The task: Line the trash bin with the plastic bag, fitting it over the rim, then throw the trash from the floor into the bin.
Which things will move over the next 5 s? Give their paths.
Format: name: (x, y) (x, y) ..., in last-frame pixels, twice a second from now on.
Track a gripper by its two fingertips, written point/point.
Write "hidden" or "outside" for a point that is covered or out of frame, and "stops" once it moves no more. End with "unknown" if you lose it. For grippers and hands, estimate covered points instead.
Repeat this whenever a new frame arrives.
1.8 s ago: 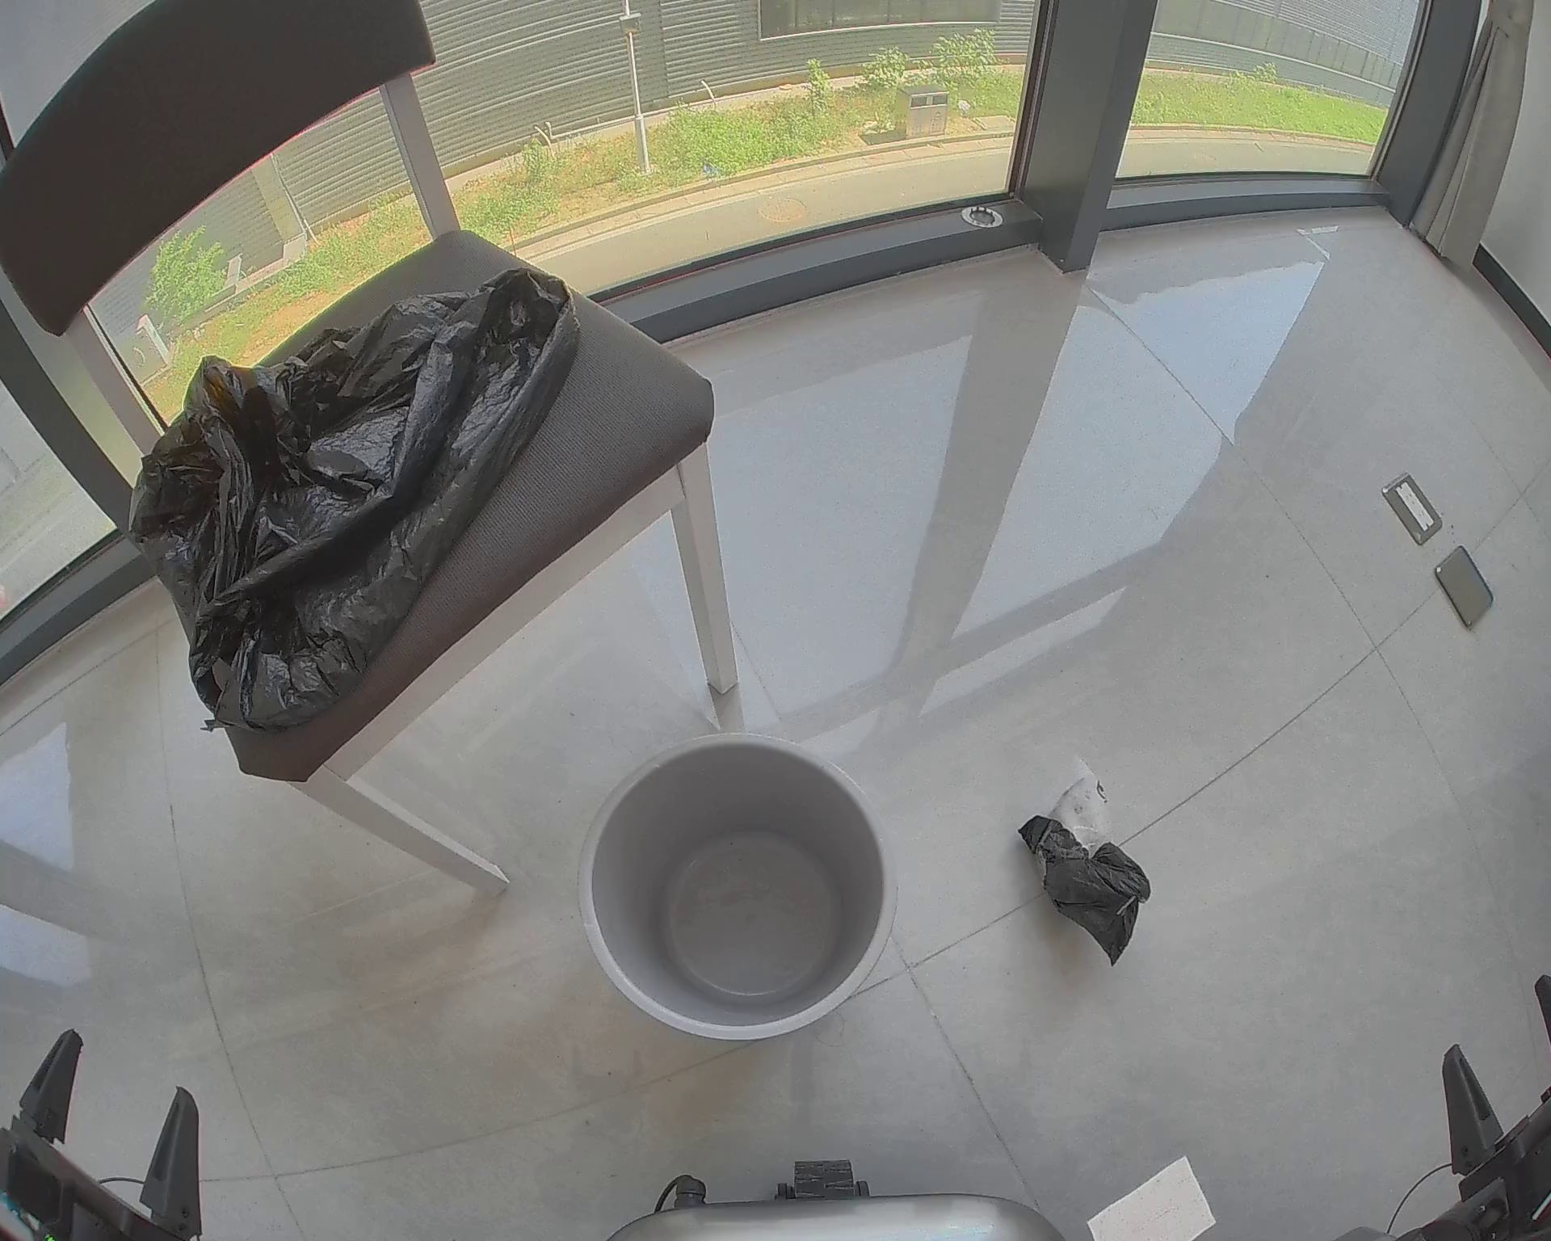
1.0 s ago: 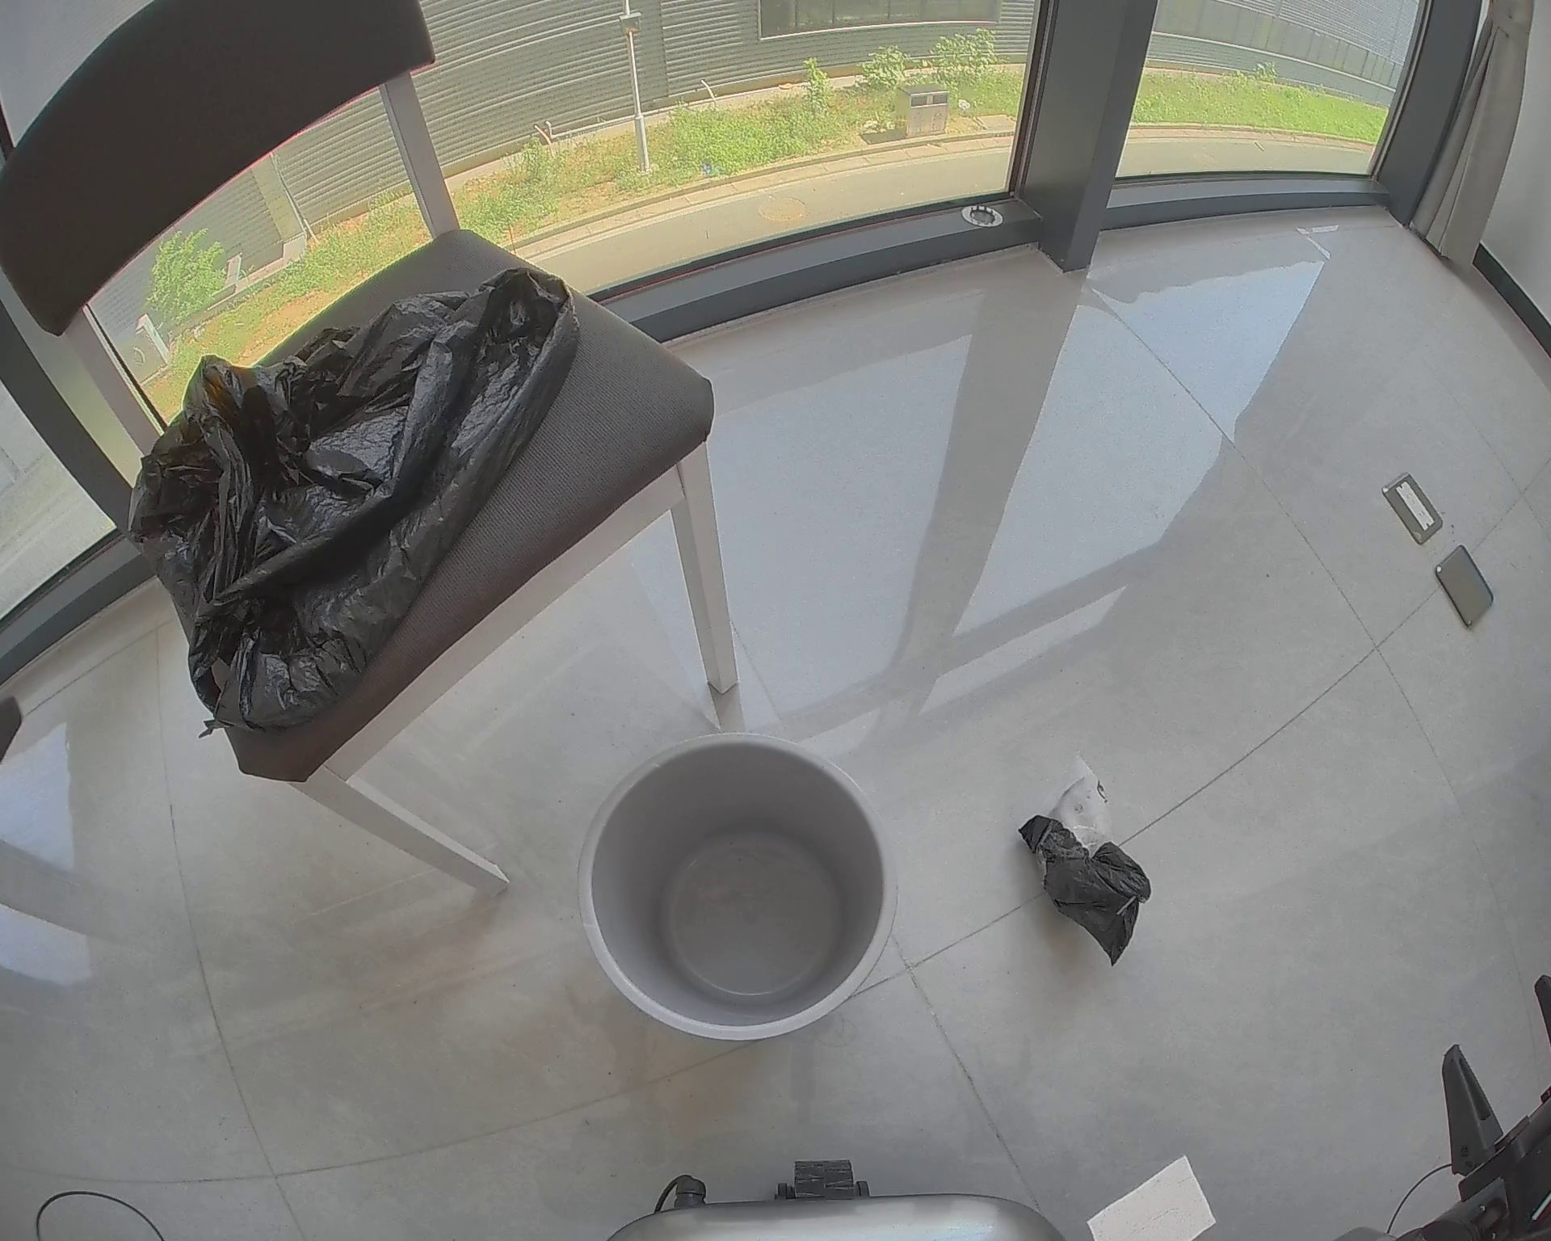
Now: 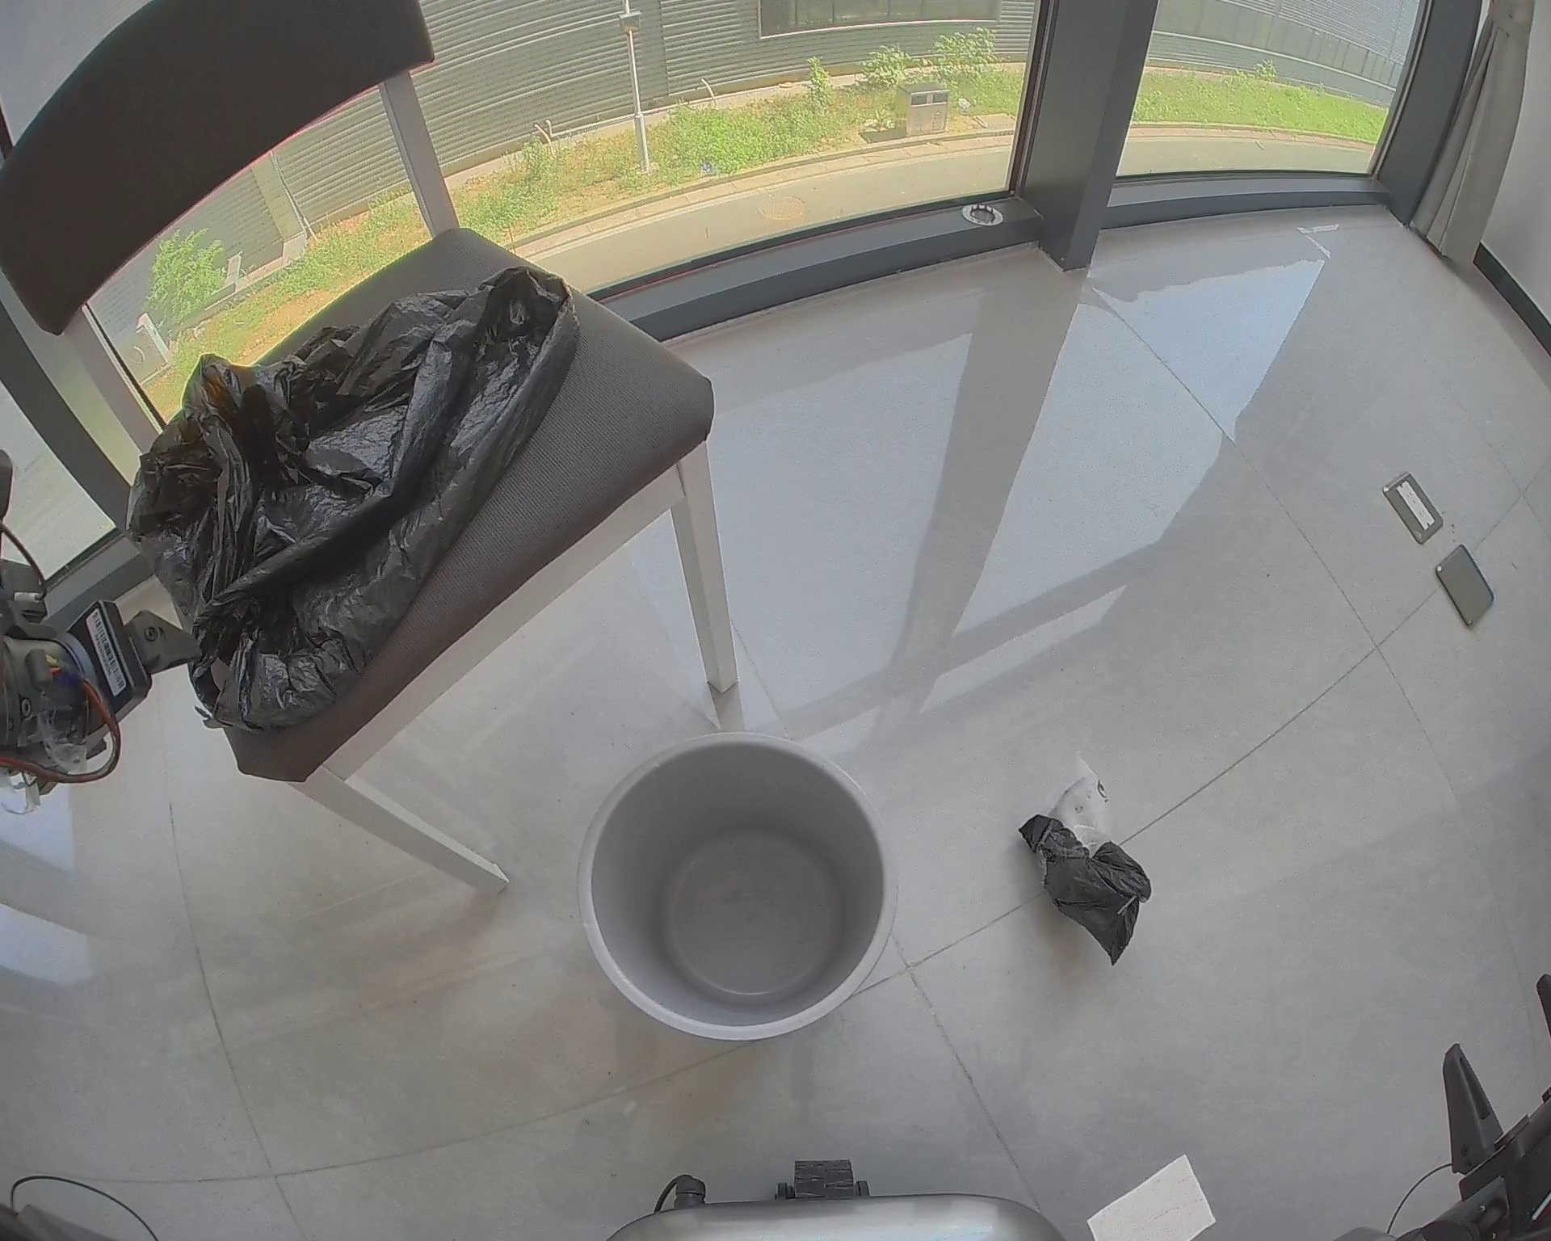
black plastic bin bag: (344, 485) (344, 485) (344, 490) (355, 519) (366, 549) (417, 642) (474, 585) (588, 468) (665, 388) (676, 347) (694, 330)
robot's left gripper: (96, 748)/(190, 670) (165, 728)/(254, 635) (205, 704)/(231, 677) (231, 682)/(235, 678) (232, 675)/(238, 675) (207, 671)/(212, 674) (245, 538)/(250, 538) (423, 210)/(431, 204) (559, 91)/(569, 84) (580, 57)/(589, 50) (605, 5)/outside
robot's right gripper: (1457, 1040)/(1540, 979) (1457, 1039)/(1541, 979) (1458, 1039)/(1541, 979) (1457, 1040)/(1539, 980) (1449, 1049)/(1536, 979) (1527, 975)/outside (1398, 842)/(1464, 789) (1140, 800)/(1239, 739) (983, 786)/(1096, 719) (842, 760)/(968, 697) (790, 676)/(922, 640)

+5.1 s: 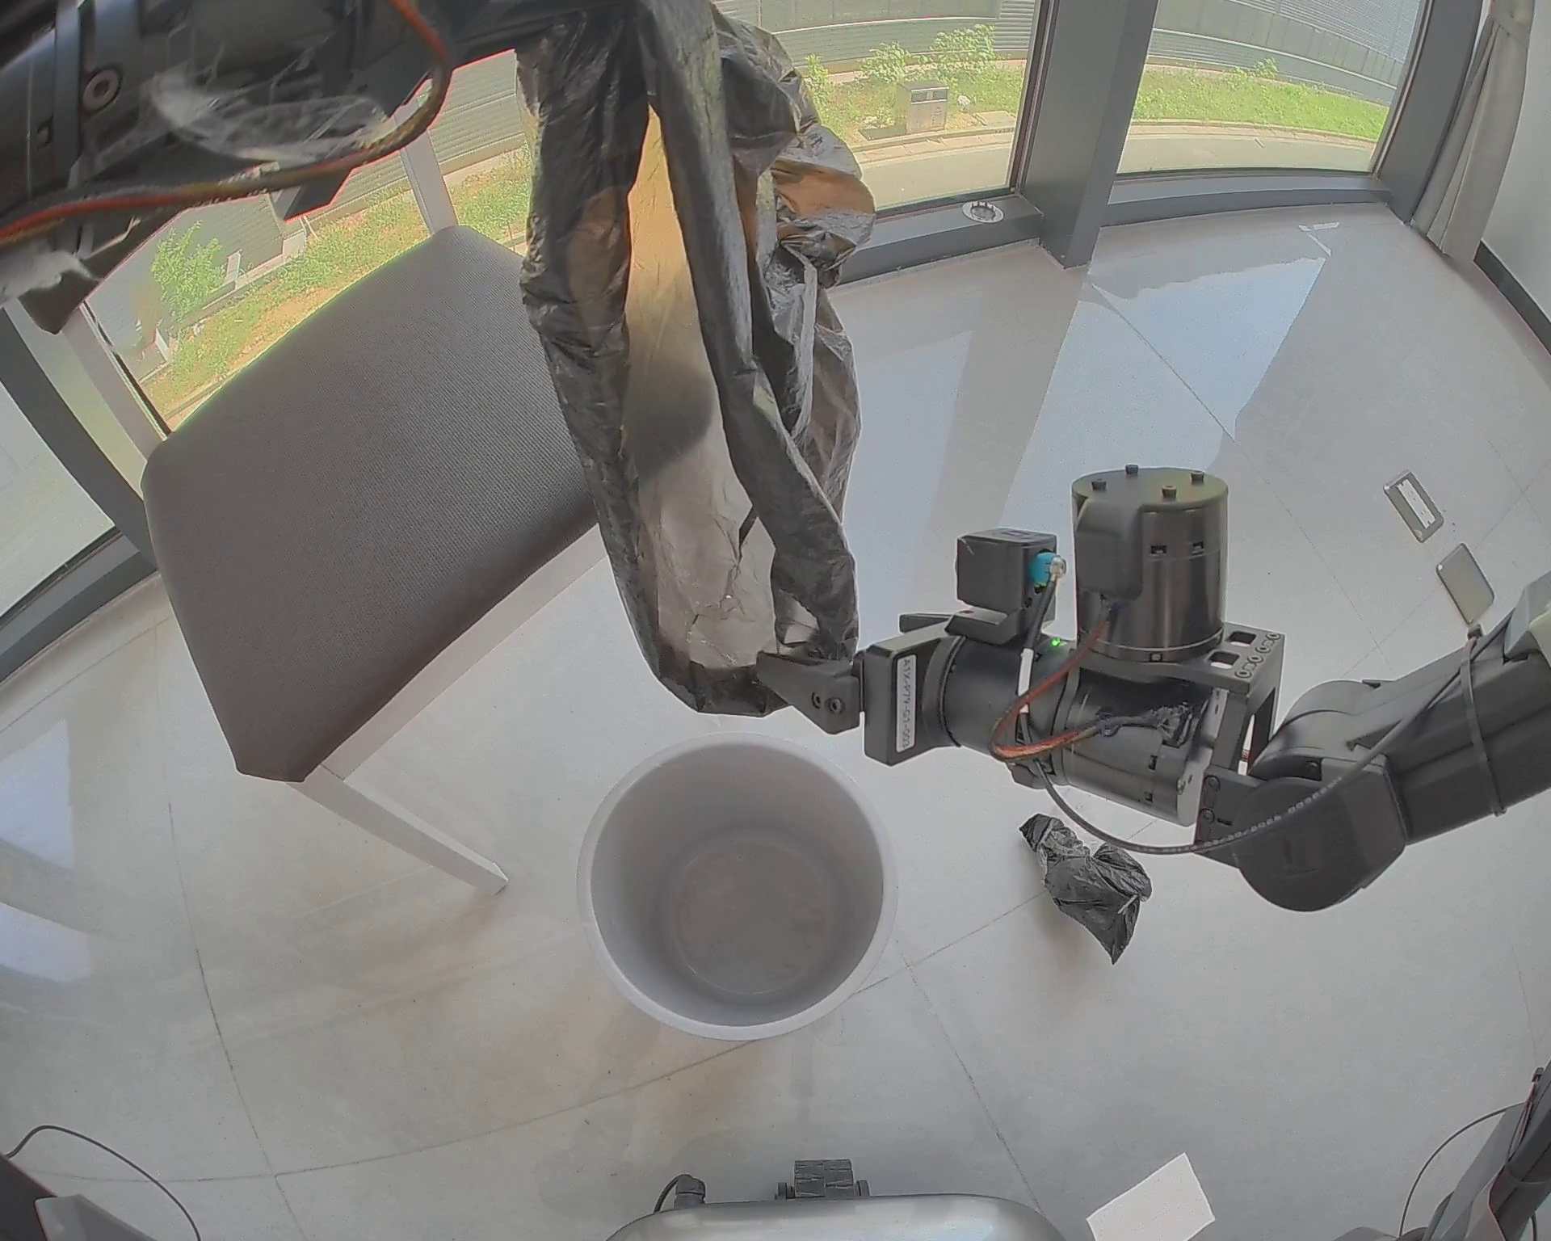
black plastic bin bag: (698, 327) (687, 341) (676, 355) (712, 499) (743, 792) (703, 960) (768, 967) (802, 957) (791, 910) (784, 867) (788, 840)
robot's left gripper: outside outside outside (630, 67)/(641, 59) (520, 727)/(529, 729) (508, 947)/(516, 950) (589, 897)/(597, 898) (632, 857)/(639, 856) (637, 804)/(643, 802) (587, 822)/(593, 821) (592, 800)/(598, 799)
robot's right gripper: (781, 647)/(915, 618) (740, 654)/(874, 624) (788, 615)/(794, 613) (837, 775)/(843, 773) (894, 1024)/(899, 1019) (893, 1119)/(897, 1115) (922, 1093)/(927, 1089) (935, 1073)/(939, 1070) (953, 1014)/(958, 1010) (909, 873)/(914, 871) (931, 815)/(935, 813)

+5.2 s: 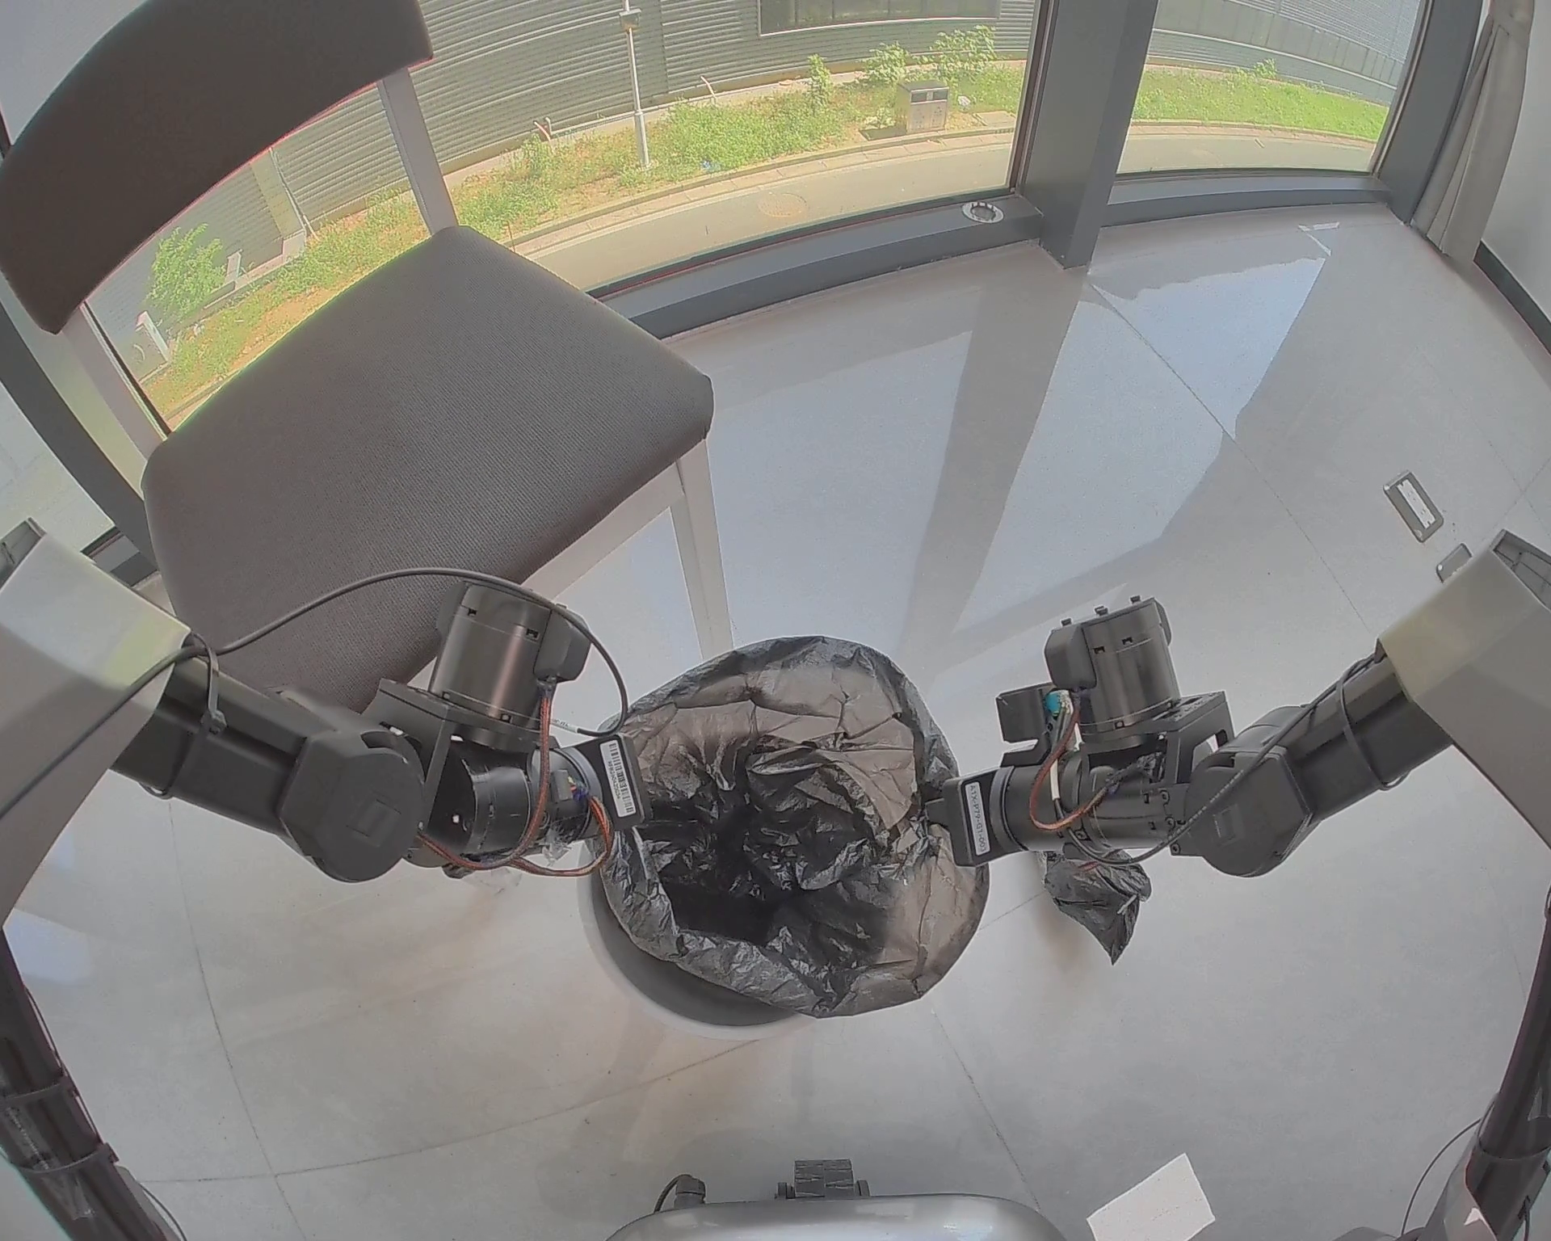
black plastic bin bag: (790, 829) (764, 851) (747, 876) (732, 887) (725, 890) (739, 892) stops
robot's left gripper: (608, 807)/(613, 806) (579, 829)/(584, 828) (558, 872)/(563, 871) (521, 912)/(526, 912) (502, 922)/(507, 921) (452, 903)/(572, 886) (485, 907)/(610, 900) (520, 924)/(604, 921) (551, 928)/(556, 928) (506, 928)/(511, 928) (481, 909)/(566, 901)
robot's right gripper: (943, 800)/(947, 799) (900, 820)/(955, 806) (911, 784)/(1016, 752) (891, 799)/(999, 759) (894, 794)/(1003, 755) (897, 788)/(1006, 750) (916, 798)/(1026, 759) (929, 803)/(1040, 761) (930, 798)/(1041, 757) (931, 800)/(1042, 759) (949, 806)/(1059, 765)

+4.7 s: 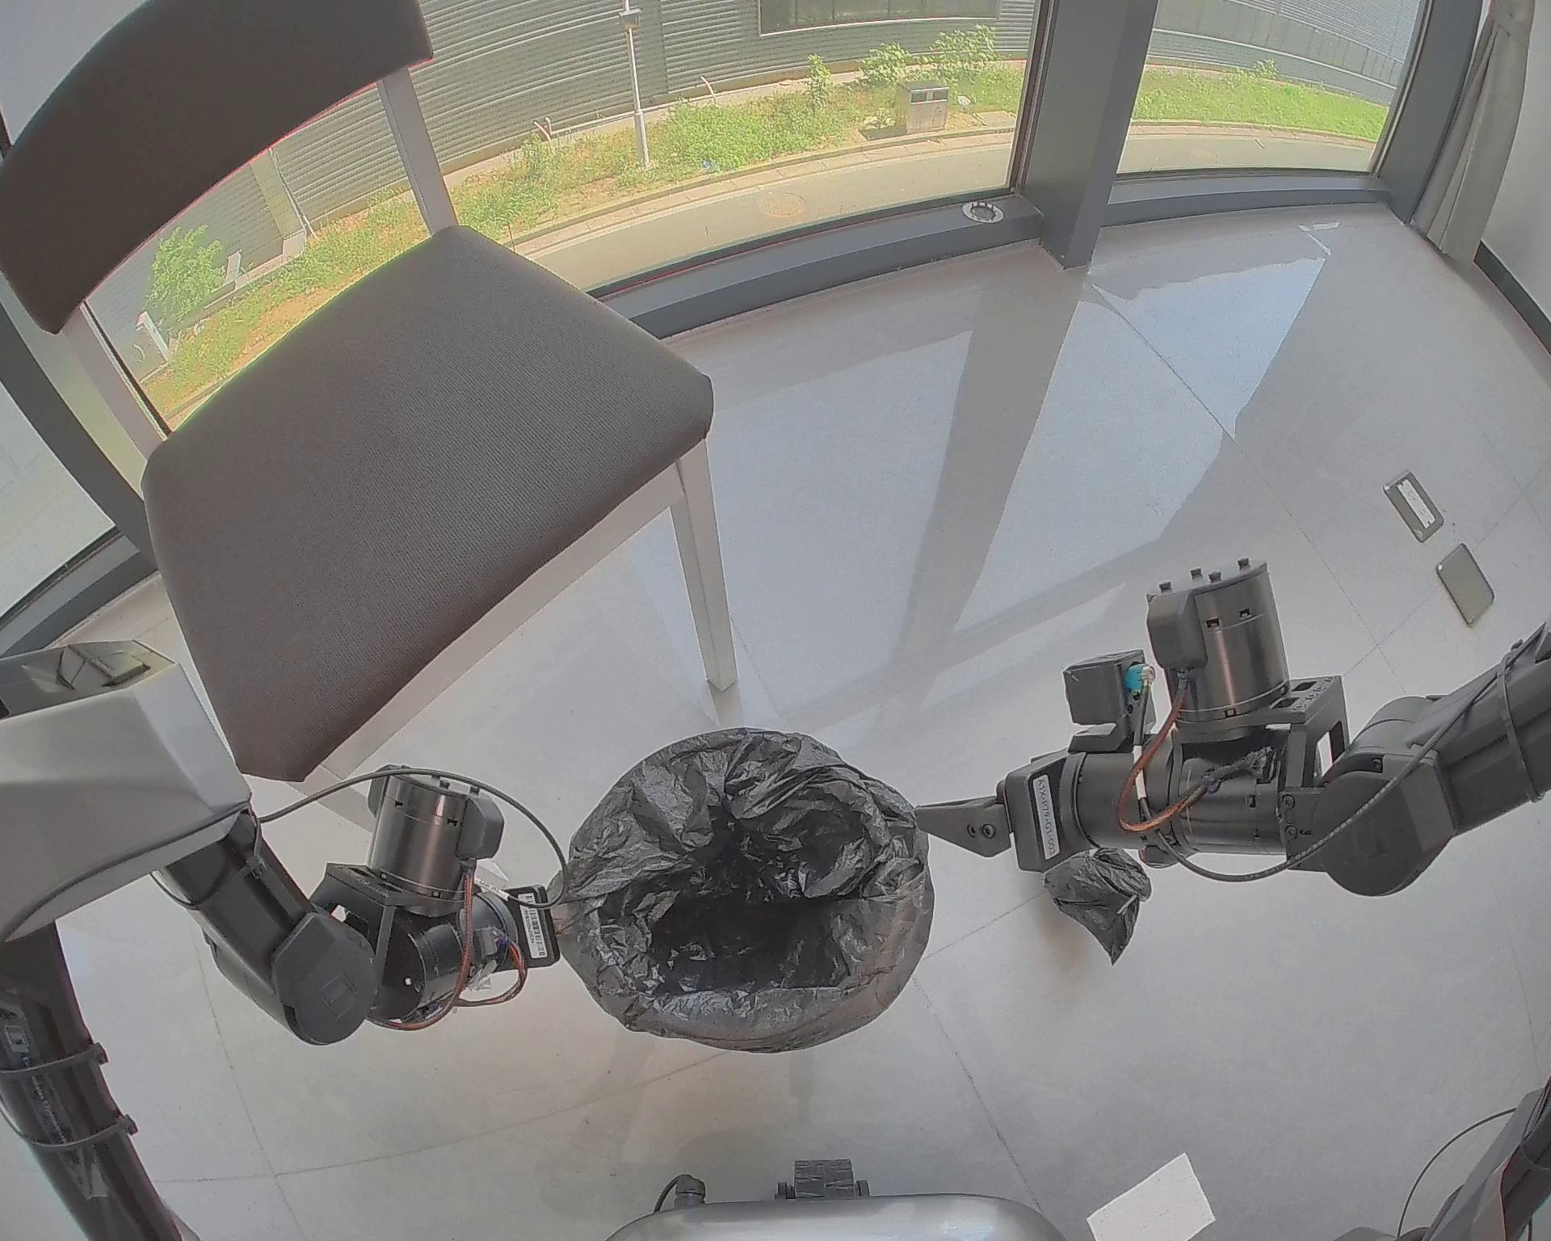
robot's left gripper: (515, 923)/(520, 923) (471, 894)/(590, 883) (580, 804)/(710, 828) (661, 799)/(783, 847) (666, 785)/(782, 841) (699, 806)/(733, 822) (708, 805)/(713, 808) (633, 734)/(638, 736) (624, 714)/(663, 725) (583, 708)/(709, 739) (628, 752)/(777, 773)
robot's right gripper: (932, 799)/(1043, 758) (976, 823)/(1085, 781) (1034, 836)/(1140, 794) (1056, 837)/(1161, 795) (1059, 833)/(1164, 792) (1063, 825)/(1168, 786) (1067, 820)/(1172, 782) (1071, 815)/(1176, 778) (1072, 815)/(1177, 778) (1110, 856)/(1211, 813) (1141, 814)/(1230, 770)

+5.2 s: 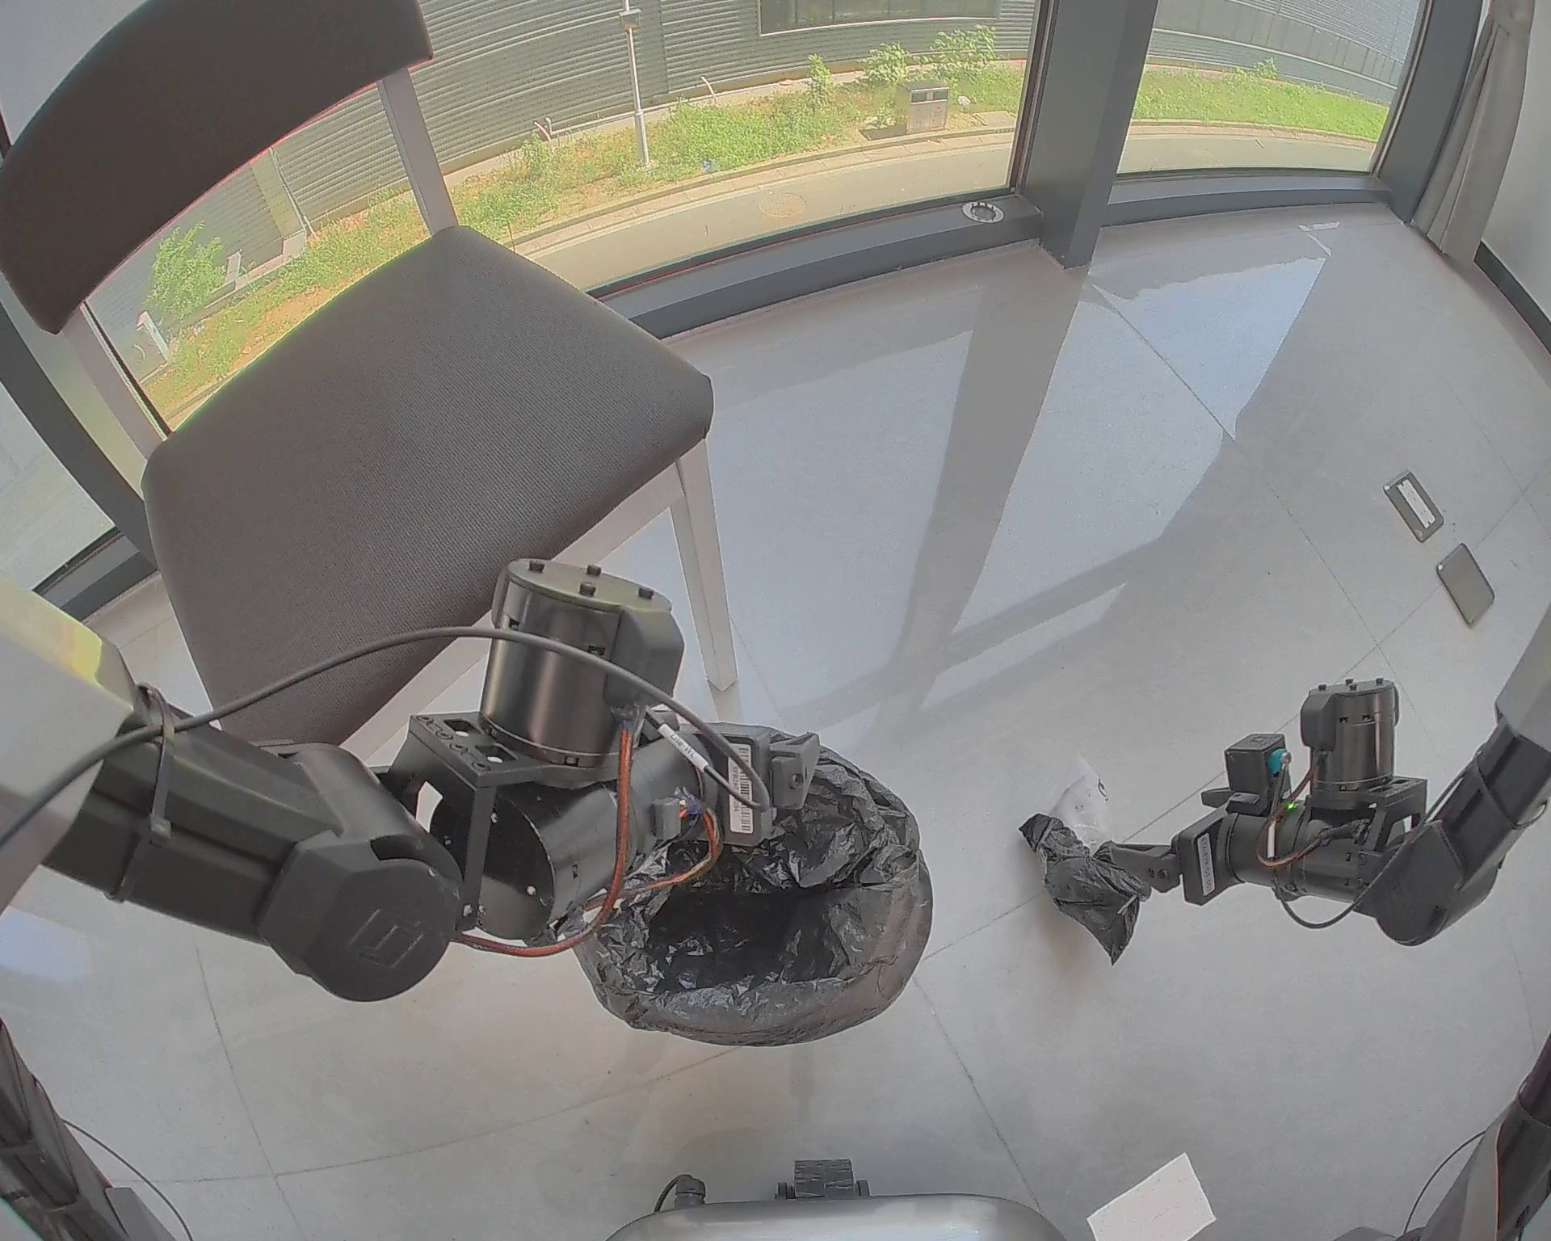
crumpled black and white wrapper: (1086, 865) (1086, 865) (1086, 865) (1086, 865) (1086, 865) (1088, 867) (1098, 865) (1127, 831) (1130, 776) (1027, 762) (855, 784)
robot's left gripper: (651, 742)/(807, 760) (657, 728)/(822, 745) (621, 746)/(787, 759) (600, 702)/(768, 707) (586, 664)/(756, 671) (576, 641)/(749, 646) (572, 634)/(745, 639) (567, 635)/(741, 642) (553, 653)/(725, 664) (529, 681)/(700, 706) (444, 590)/(630, 600)
robot's right gripper: (1125, 838)/(1211, 794) (1094, 869)/(1172, 825) (1081, 876)/(1155, 844) (1070, 846)/(1143, 824) (1068, 797)/(1138, 780) (1068, 812)/(1136, 797) (1079, 813)/(1112, 806) (1109, 787)/(1113, 786) (1131, 662)/(1136, 661) (1003, 681)/(1009, 676) (809, 690)/(817, 685)

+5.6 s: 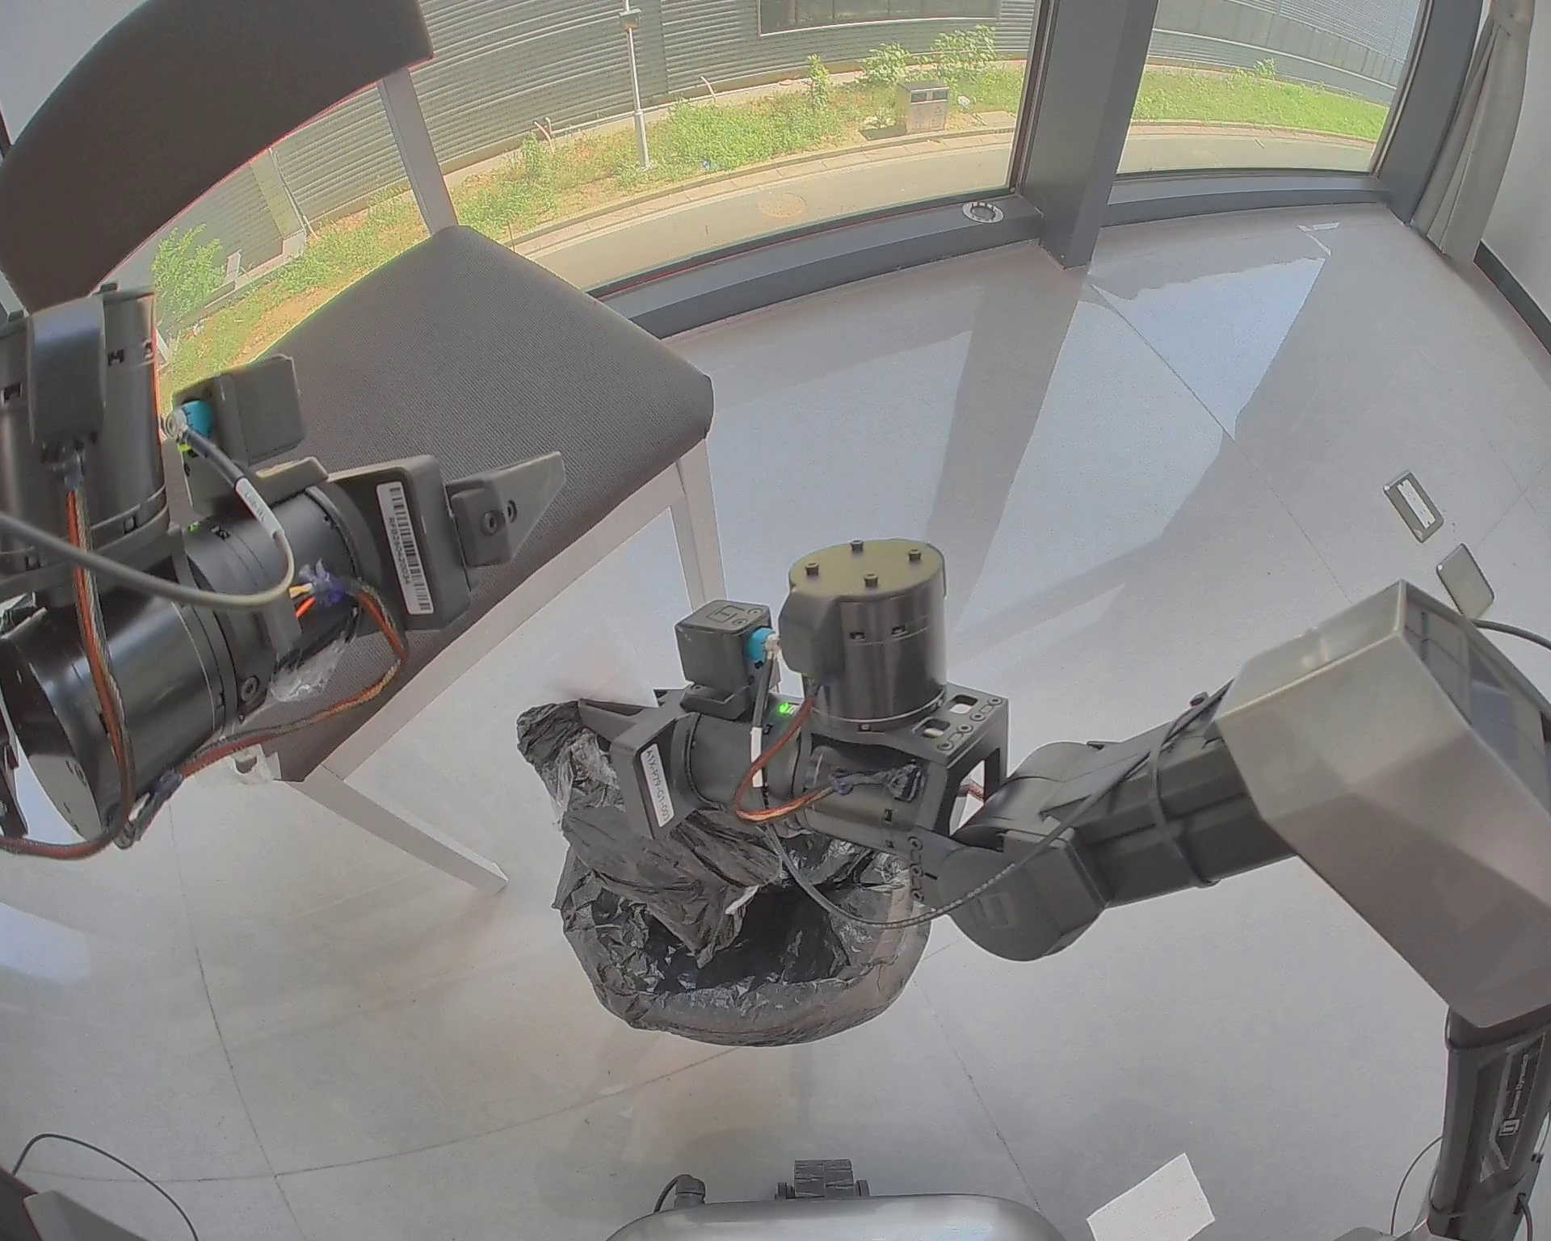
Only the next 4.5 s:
crumpled black and white wrapper: (650, 810) (678, 852) (699, 870) stops
robot's left gripper: (372, 508)/(551, 489) (360, 482)/(534, 455) (370, 459)/(544, 428) (380, 507)/(555, 488) (344, 602)/(504, 678) (105, 637)/(225, 747) outside outside outside outside
robot's right gripper: (601, 688)/(609, 683) (628, 741)/(635, 736) (634, 775)/(728, 719) (655, 743)/(770, 686) (875, 655)/(1009, 600) (1399, 616)/(1507, 547) outside outside stops

